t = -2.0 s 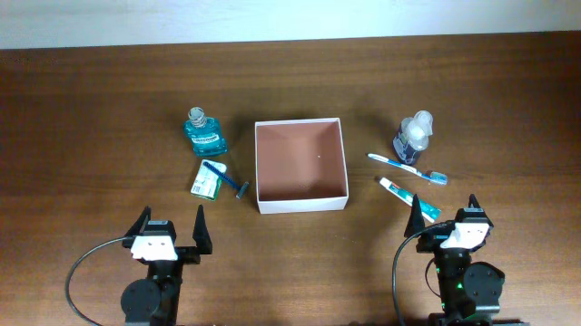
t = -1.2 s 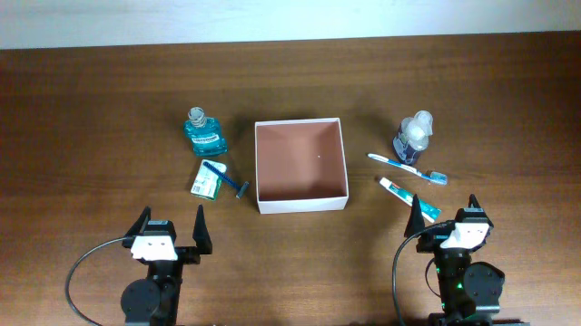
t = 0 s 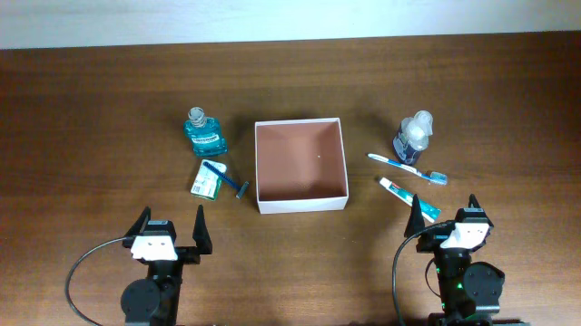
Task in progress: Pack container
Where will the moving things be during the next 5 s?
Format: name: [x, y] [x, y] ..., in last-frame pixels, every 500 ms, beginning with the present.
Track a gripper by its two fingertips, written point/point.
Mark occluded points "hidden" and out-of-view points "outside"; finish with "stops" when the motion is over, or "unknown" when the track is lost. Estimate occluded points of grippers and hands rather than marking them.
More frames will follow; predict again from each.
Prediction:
robot's left gripper: [151, 207]/[199, 206] [151, 207]/[199, 206] [144, 190]/[199, 196] [131, 117]/[189, 122] [168, 109]/[214, 112] [176, 107]/[212, 105] [174, 109]/[214, 105] [182, 111]/[221, 107] [177, 113]/[212, 109] [184, 113]/[218, 110] [187, 117]/[214, 115]

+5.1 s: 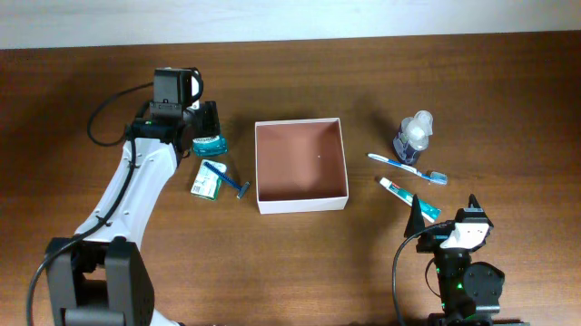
teal mouthwash bottle: [204, 133] [204, 133] [202, 130] [201, 113] [246, 125] [264, 130] [271, 132] [279, 133] [278, 132] stops
robot's left gripper: [188, 116]/[213, 114] [192, 112]/[206, 111] [189, 107]/[202, 106] [179, 87]/[195, 86] [231, 92]/[247, 93] [256, 98]/[271, 99] [268, 100]/[282, 100] [275, 103]/[289, 105] [272, 102]/[286, 103] stops

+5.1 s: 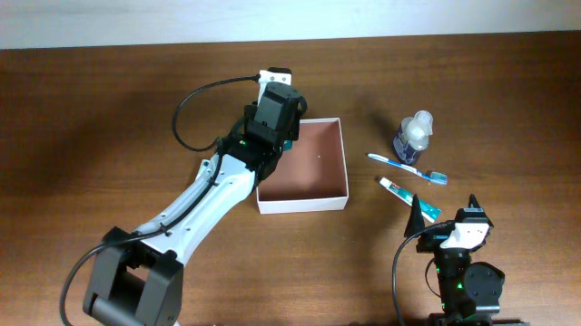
robot's left gripper: [270, 102]/[284, 103] [268, 104]/[282, 105] [258, 103]/[284, 103] [253, 101]/[282, 101] [169, 80]/[212, 70] [115, 113]/[161, 94] stops
robot's right gripper: [415, 197]/[463, 197] [415, 197]/[463, 197] [415, 197]/[463, 197] [415, 197]/[463, 197] [415, 197]/[463, 197] [415, 197]/[463, 197] [409, 199]/[456, 196] [441, 155]/[497, 156] [413, 132]/[460, 131] [403, 123]/[440, 120] [406, 121]/[431, 118]

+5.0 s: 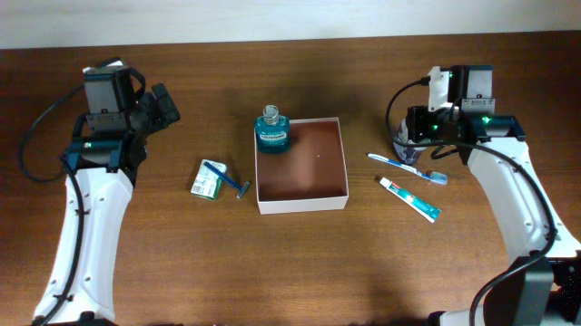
purple soap pump bottle: [412, 139] [412, 139] [412, 139] [412, 139] [419, 143] [400, 131] [376, 131] [352, 134] [337, 121] [325, 119] [318, 118]
robot's right gripper: [406, 121]/[431, 118] [402, 121]/[427, 118] [406, 118]/[421, 117] [409, 118]/[419, 117] [414, 121]/[425, 119] [383, 102]/[392, 96] [345, 115]/[351, 109] [329, 111]/[335, 103] [316, 100]/[321, 93] [302, 104]/[306, 97] [296, 102]/[300, 94]

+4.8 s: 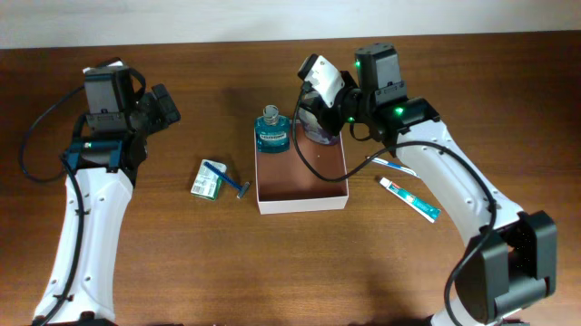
purple soap pump bottle: [320, 119] [315, 117] [310, 126] [310, 126] [315, 128] [319, 130] stops
robot's right gripper: [298, 103]/[302, 96] [293, 103]/[298, 94] [291, 108]/[296, 99] [292, 108]/[296, 99] [293, 111]/[302, 95] [289, 116]/[305, 88] [293, 104]/[309, 79] [316, 128]/[316, 128] [328, 163]/[328, 163] [333, 159]/[333, 159] [328, 153]/[328, 153]

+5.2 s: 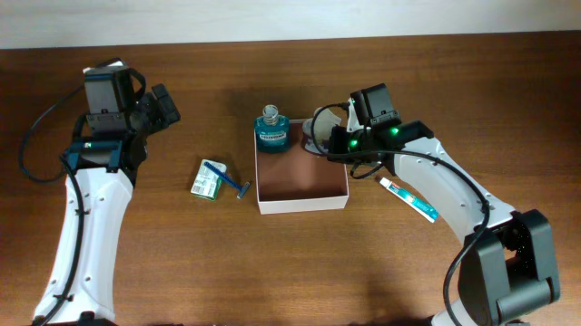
robot's right gripper: [330, 150]/[330, 150] [332, 147]/[332, 147] [327, 140]/[327, 140] [324, 149]/[324, 149] [313, 150]/[313, 150] [318, 146]/[318, 146] [322, 138]/[323, 137] [326, 127]/[326, 127] [330, 121]/[331, 120] [327, 139]/[344, 131] [386, 151]/[420, 141]

